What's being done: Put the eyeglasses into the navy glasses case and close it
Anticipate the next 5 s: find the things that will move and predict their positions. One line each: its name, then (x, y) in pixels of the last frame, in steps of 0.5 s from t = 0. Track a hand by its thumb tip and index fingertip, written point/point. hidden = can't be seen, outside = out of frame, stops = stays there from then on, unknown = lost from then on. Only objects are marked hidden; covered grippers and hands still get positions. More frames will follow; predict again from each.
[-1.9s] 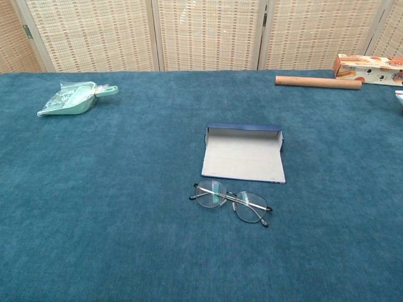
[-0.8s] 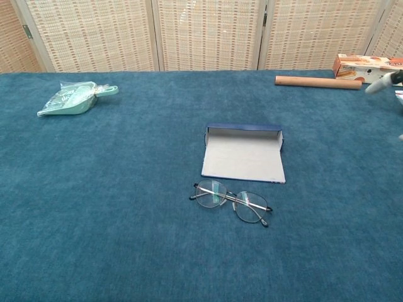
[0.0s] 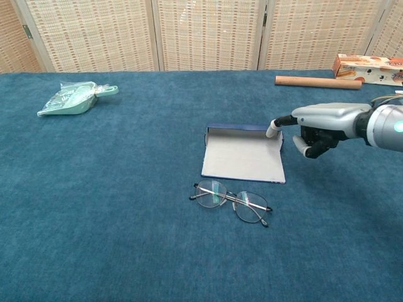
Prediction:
wire-frame eyeglasses: (231, 201) (231, 201) (231, 201) (231, 201) (227, 205) (228, 206) (235, 201) (237, 201) (237, 201) (237, 202) (241, 203)
navy glasses case: (244, 153) (249, 148) (248, 143) stops
silver robot hand: (295, 138)/(269, 135) (288, 131)/(268, 134) (264, 126)/(242, 121) (254, 193)/(236, 169) (243, 203)/(230, 179) (227, 210)/(218, 187) (237, 194)/(228, 173) (249, 185)/(230, 162) (262, 186)/(209, 162) (253, 197)/(189, 178) (254, 198)/(204, 186)

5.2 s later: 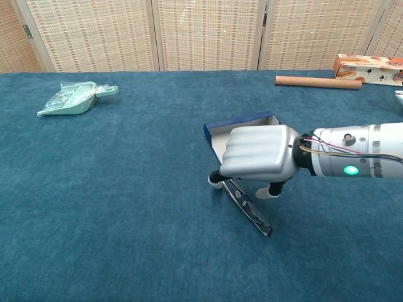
wire-frame eyeglasses: (244, 203) (249, 207) (249, 208) (249, 209) (251, 181) (264, 142) (257, 146) (258, 153) (256, 151) (252, 145) (251, 135)
silver robot hand: (258, 195)/(220, 187) (268, 204)/(229, 195) (259, 206)/(235, 200) (249, 206)/(244, 203) (258, 179)/(251, 177) (269, 143)/(263, 138) (262, 142)/(238, 120) (269, 155)/(228, 113) (266, 156)/(222, 112) (253, 146)/(213, 105) (250, 133)/(213, 93)

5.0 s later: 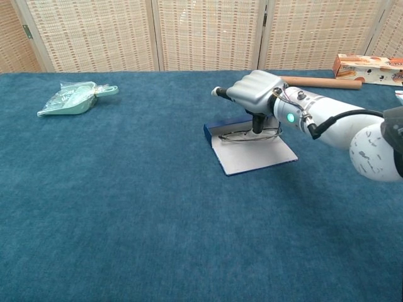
wire-frame eyeglasses: (251, 135) (251, 130) (252, 136) (252, 136) (248, 135) (242, 135) (242, 135) (242, 135) (242, 135) (241, 134) (234, 131)
navy glasses case: (248, 143) (248, 143) (248, 143) (248, 143) (248, 143) (248, 143) (248, 143) (248, 143) (248, 143) (248, 143) (241, 136)
silver robot hand: (250, 133)/(213, 93) (249, 130)/(213, 91) (263, 133)/(222, 91) (289, 135)/(248, 94) (284, 135)/(243, 97) (276, 134)/(236, 94) (279, 137)/(240, 89) (290, 156)/(253, 106) (293, 165)/(256, 116) (290, 165)/(253, 117) (280, 153)/(248, 112)

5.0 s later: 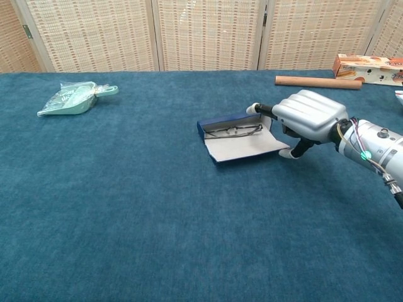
wire-frame eyeglasses: (234, 131) (234, 131) (234, 131) (243, 144) (262, 159) (250, 158) hidden hidden hidden hidden hidden
navy glasses case: (241, 136) (237, 131) (237, 131) (247, 141) (265, 155) (251, 157) (252, 155) (253, 156) (253, 156) (247, 152) (249, 152)
silver robot hand: (280, 153)/(248, 112) (258, 146)/(243, 130) (256, 141)/(255, 136) (272, 149)/(271, 144) (299, 152)/(297, 147) (267, 142)/(266, 135) (259, 140)/(244, 128) (254, 133)/(226, 110) (275, 164)/(237, 131) (262, 157)/(242, 137) (293, 149)/(250, 94)

